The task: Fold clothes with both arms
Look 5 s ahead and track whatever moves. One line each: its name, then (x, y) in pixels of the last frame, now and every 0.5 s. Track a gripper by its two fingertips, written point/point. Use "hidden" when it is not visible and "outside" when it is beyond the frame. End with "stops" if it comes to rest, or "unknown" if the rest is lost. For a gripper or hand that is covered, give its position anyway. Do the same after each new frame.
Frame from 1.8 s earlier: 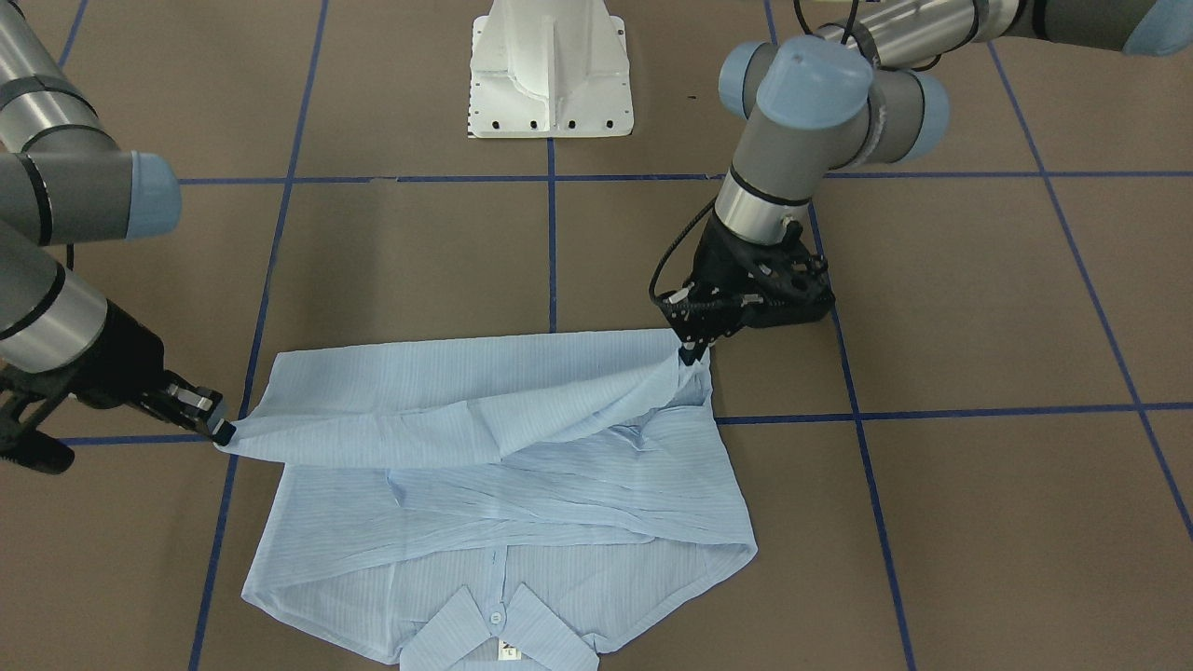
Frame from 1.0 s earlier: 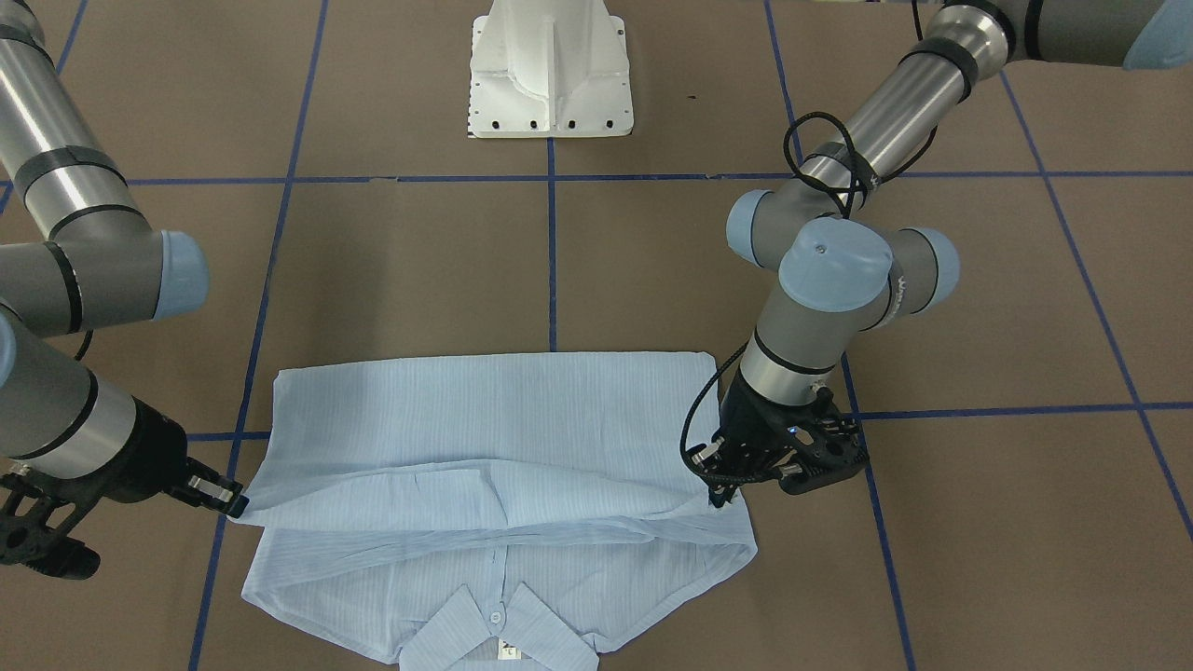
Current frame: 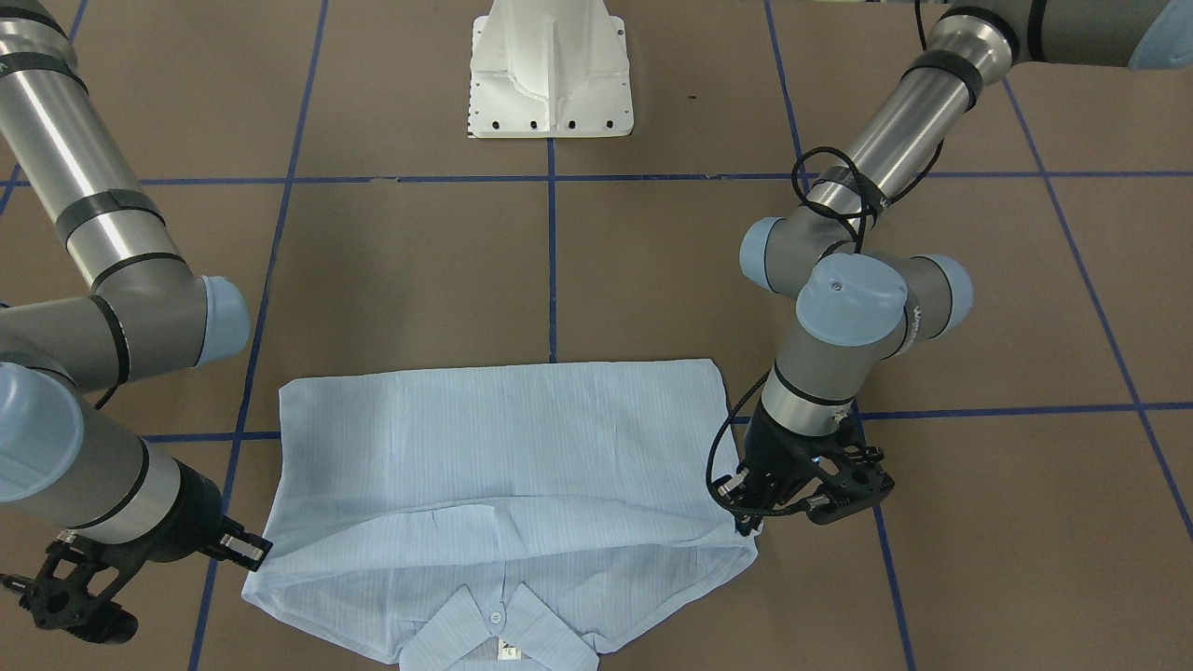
light blue collared shirt: (498, 501) (498, 501) (498, 501) (498, 501) (498, 501) (483, 478) (442, 415) (401, 351) (398, 324) (399, 301) (399, 289)
robot's left gripper: (742, 530)/(741, 530) (769, 518)/(720, 536) (786, 516)/(725, 539) (787, 513)/(726, 536) (788, 512)/(727, 534) (793, 511)/(732, 533) (798, 502)/(738, 524) (808, 487)/(748, 506) (810, 480)/(751, 498) (738, 435)/(676, 444) (644, 357)/(585, 366)
robot's right gripper: (258, 556)/(257, 556) (283, 562)/(254, 551) (312, 510)/(243, 493) (311, 415)/(248, 406) (323, 399)/(270, 393) (296, 397)/(293, 396) (246, 305)/(245, 305) (307, 145)/(306, 145) (377, 60)/(375, 60) (405, 87)/(359, 101) (376, 141)/(317, 158)

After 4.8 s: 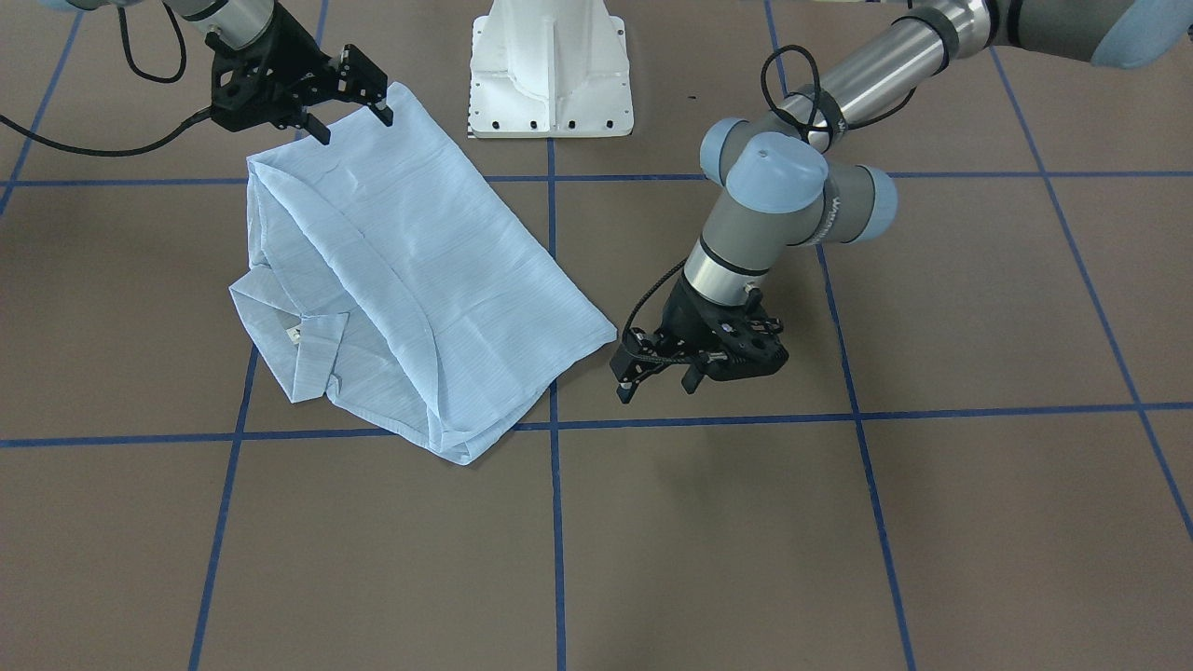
light blue collared shirt: (399, 289) (399, 289) (399, 289) (399, 289) (399, 289) (400, 290) (418, 301) (482, 358) (519, 396) (529, 411) (531, 416)
robot's left gripper: (684, 393)/(624, 400) (616, 336)/(560, 345) (615, 334)/(564, 343) (615, 333)/(566, 342) (610, 331)/(566, 338) (583, 330)/(581, 330) (619, 366)/(619, 366) (671, 473)/(670, 473) (655, 551)/(655, 551) (661, 571)/(656, 572) (705, 554)/(643, 566)
robot's right gripper: (391, 123)/(333, 140) (367, 152)/(307, 168) (362, 160)/(303, 175) (357, 164)/(297, 178) (353, 166)/(293, 181) (350, 168)/(289, 182) (347, 171)/(287, 185) (342, 182)/(281, 194) (341, 194)/(280, 205) (346, 202)/(285, 213) (360, 224)/(298, 232)

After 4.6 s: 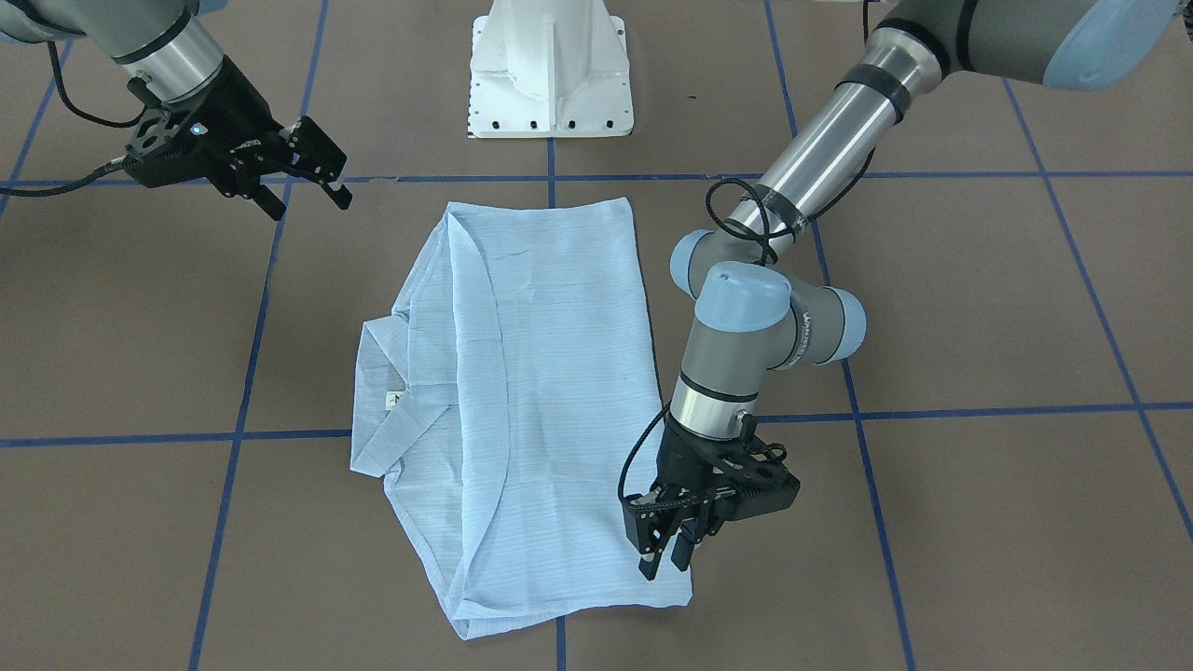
robot's left gripper: (671, 570)/(649, 575) (716, 535)/(648, 546) (769, 436)/(702, 434) (782, 404)/(715, 397) (783, 403)/(717, 397) (782, 402)/(715, 396) (778, 401)/(712, 395) (761, 397)/(695, 391) (755, 397)/(689, 390) (718, 356)/(656, 350) (646, 251)/(589, 254)
robot's right gripper: (347, 206)/(286, 217) (375, 232)/(313, 241) (450, 244)/(384, 252) (482, 246)/(418, 254) (486, 241)/(426, 251) (479, 241)/(420, 252) (464, 247)/(405, 257) (399, 259)/(335, 268) (381, 250)/(314, 259) (422, 234)/(354, 248) (433, 215)/(365, 228)

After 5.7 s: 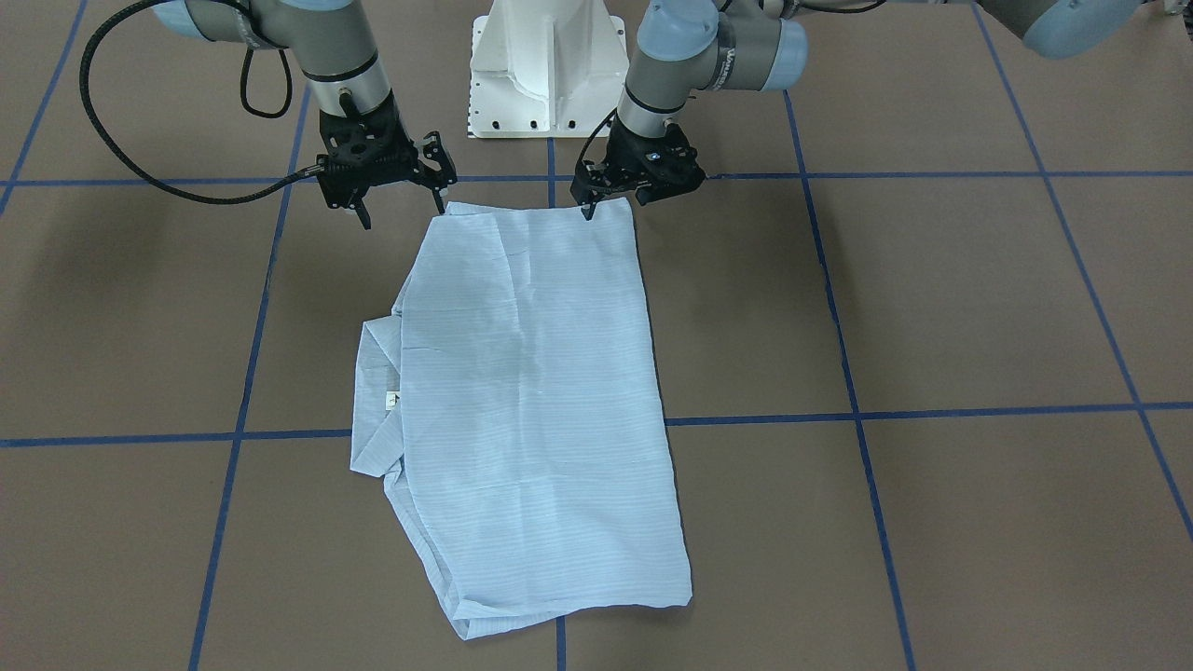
robot's left gripper: (637, 205)/(586, 218) (638, 206)/(592, 218) (630, 210)/(595, 219) (621, 217)/(605, 222) (612, 218)/(611, 218) stops
robot's right gripper: (440, 212)/(372, 226) (441, 212)/(373, 226) (440, 212)/(372, 227) (439, 213)/(372, 227) (438, 213)/(371, 226) (465, 199)/(402, 200) (477, 218)/(425, 197) (469, 233)/(425, 204) (486, 228)/(441, 200) (486, 229)/(443, 202) (475, 227)/(453, 213)

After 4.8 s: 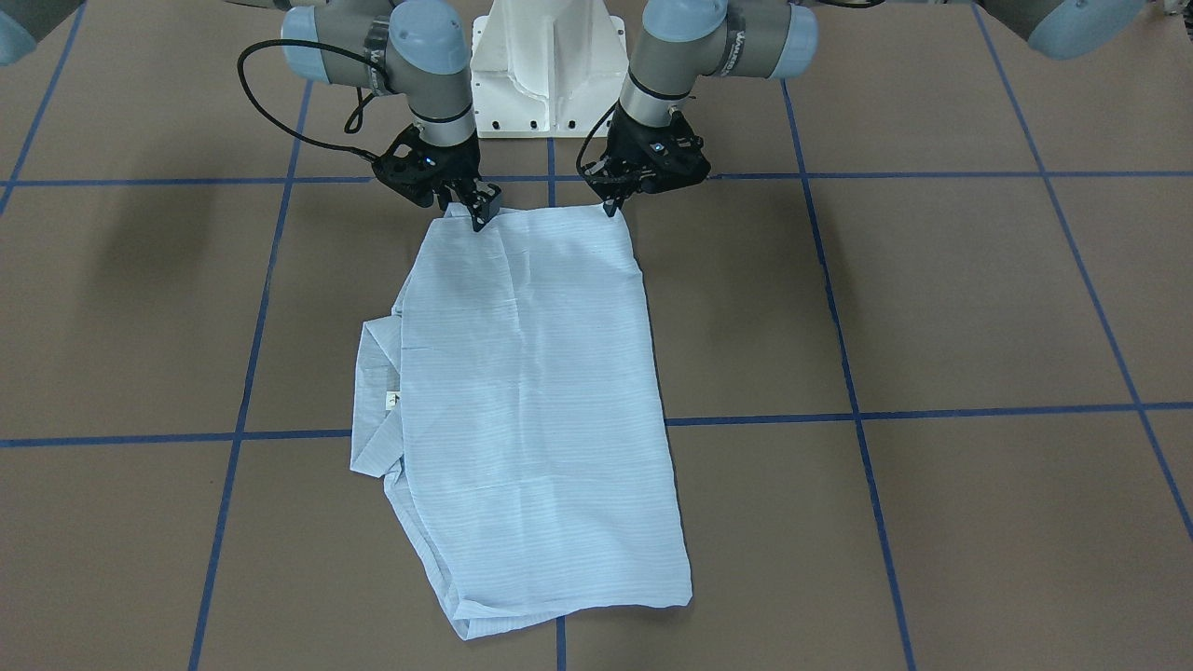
light blue collared shirt: (531, 416) (531, 416) (531, 416) (532, 401) (534, 347) (536, 314) (538, 318) (540, 321) (542, 332) (543, 342) (544, 348)
robot's left gripper: (610, 215)/(609, 215) (610, 216)/(610, 216) (610, 216)/(609, 216) (604, 199)/(604, 199) (602, 139)/(602, 139) (600, 72)/(599, 73) (613, 90)/(612, 90) (635, 159)/(634, 159) (643, 274)/(643, 274) (655, 326)/(655, 326) (650, 371)/(650, 371)
robot's right gripper: (482, 229)/(446, 206) (468, 224)/(460, 219) (469, 219)/(469, 219) (473, 208)/(473, 208) (484, 158)/(483, 157) (499, 94)/(498, 93) (491, 119)/(490, 119) (485, 181)/(484, 181) (485, 257)/(485, 256) (493, 343)/(492, 343) (503, 392)/(502, 392)

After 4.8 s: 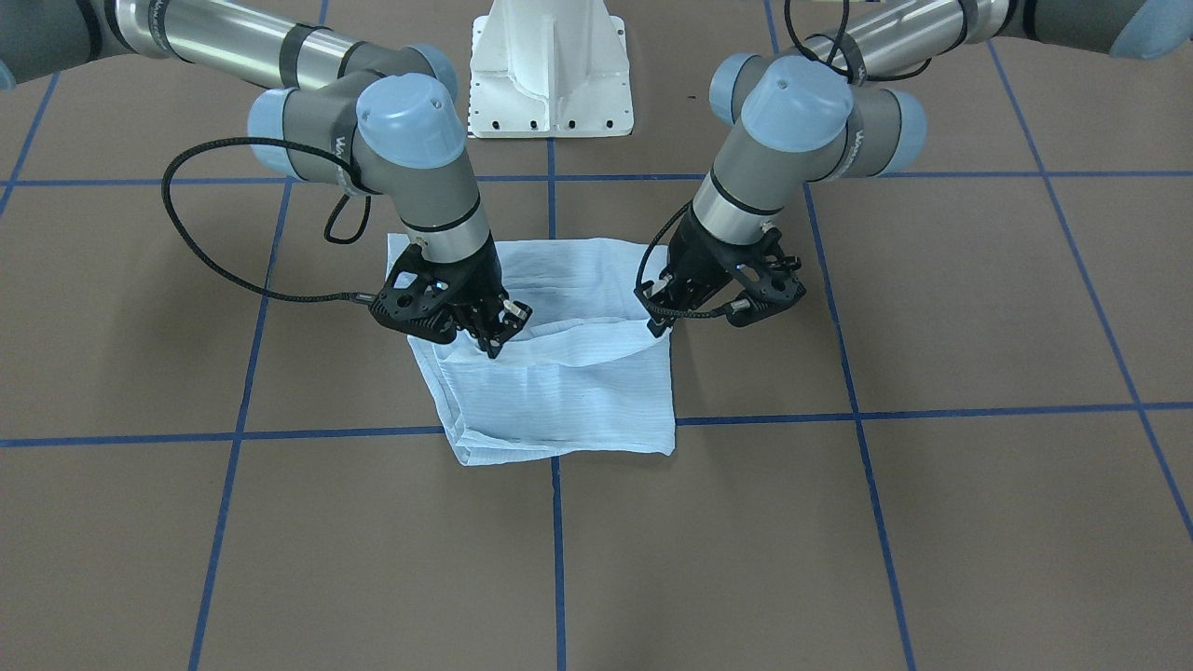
robot's left gripper: (650, 355)/(650, 355) (656, 384)/(656, 384) (665, 402)/(664, 403) (671, 409)/(671, 409) (670, 411)/(669, 411) (683, 409)/(663, 418) (770, 427)/(717, 450) (963, 452)/(892, 459) (1172, 399)/(1087, 391) outside/(1136, 357) outside/(1175, 344)
robot's right gripper: (496, 375)/(495, 374) (504, 414)/(503, 413) (499, 423)/(498, 423) (496, 424)/(495, 424) (498, 424)/(497, 424) (514, 432)/(485, 421) (465, 464)/(398, 443) (207, 499)/(117, 502) outside outside outside

